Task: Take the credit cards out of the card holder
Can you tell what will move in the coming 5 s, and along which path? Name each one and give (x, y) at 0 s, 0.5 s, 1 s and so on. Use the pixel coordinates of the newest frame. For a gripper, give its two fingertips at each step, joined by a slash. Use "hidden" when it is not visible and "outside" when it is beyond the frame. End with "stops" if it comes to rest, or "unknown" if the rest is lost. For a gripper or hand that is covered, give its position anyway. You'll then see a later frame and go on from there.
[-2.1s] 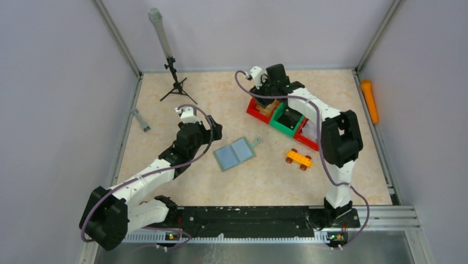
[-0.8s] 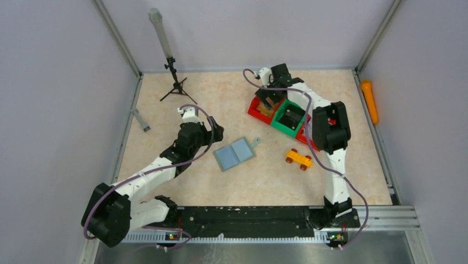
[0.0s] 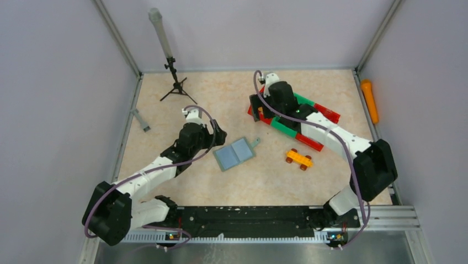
green card holder: (235, 154) (235, 154) (235, 153) (235, 151) (235, 148) (240, 147) (245, 146) (243, 149) (241, 152) stops
robot's left gripper: (208, 136)/(225, 133) (215, 162)/(229, 159) (215, 167)/(228, 163) (224, 162)/(230, 161) (229, 151)/(232, 151) (225, 142)/(227, 142) (221, 143)/(225, 143) (233, 146)/(235, 145) (234, 147)/(235, 146) (219, 139)/(223, 138) (233, 143)/(234, 143)
robot's right gripper: (252, 112)/(269, 106) (252, 143)/(265, 139) (247, 146)/(254, 144) (244, 143)/(244, 143) (244, 143)/(244, 143) (254, 142)/(254, 142) (262, 136)/(263, 136) (246, 145)/(250, 142) (233, 156)/(243, 149) (235, 152)/(241, 149) (240, 151)/(240, 151)

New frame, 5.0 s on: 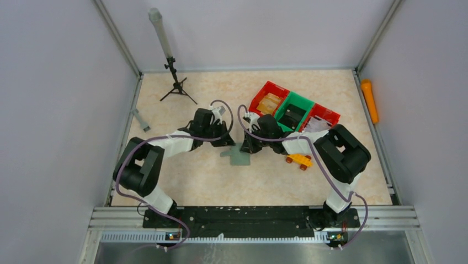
row of red and green bins: (293, 116) (293, 116) (293, 116) (293, 116) (293, 116) (293, 116) (293, 116) (293, 116) (293, 116) (287, 113) (277, 106)
robot's left gripper: (234, 144)/(235, 144) (237, 146)/(237, 146) (237, 149)/(237, 149) (237, 149)/(237, 149) (237, 149)/(237, 149) (237, 149)/(237, 149) (237, 148)/(237, 148) (231, 141)/(235, 141) (211, 134)/(228, 134) (206, 131)/(224, 131) (202, 131)/(220, 130)
robot's right gripper: (240, 150)/(240, 150) (243, 146)/(243, 146) (250, 147)/(250, 147) (248, 149)/(248, 149) (248, 154)/(248, 154) (250, 142)/(250, 142) (256, 143)/(256, 143) (285, 120)/(301, 121) (297, 117)/(315, 124) (286, 113)/(300, 118) (275, 104)/(291, 106)

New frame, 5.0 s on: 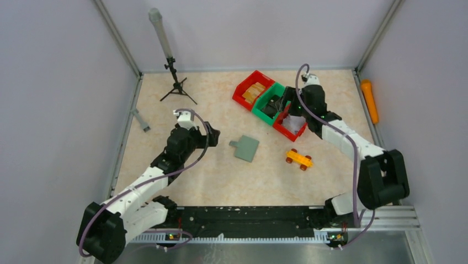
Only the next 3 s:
robot's left gripper: (200, 132)/(218, 131) (180, 131)/(200, 127) (160, 133)/(180, 126) (159, 131)/(179, 125) (159, 128)/(179, 123) stops
robot's right gripper: (277, 103)/(292, 106) (306, 124)/(324, 126) (311, 133)/(332, 135) (321, 132)/(340, 135) (319, 125)/(335, 128) stops

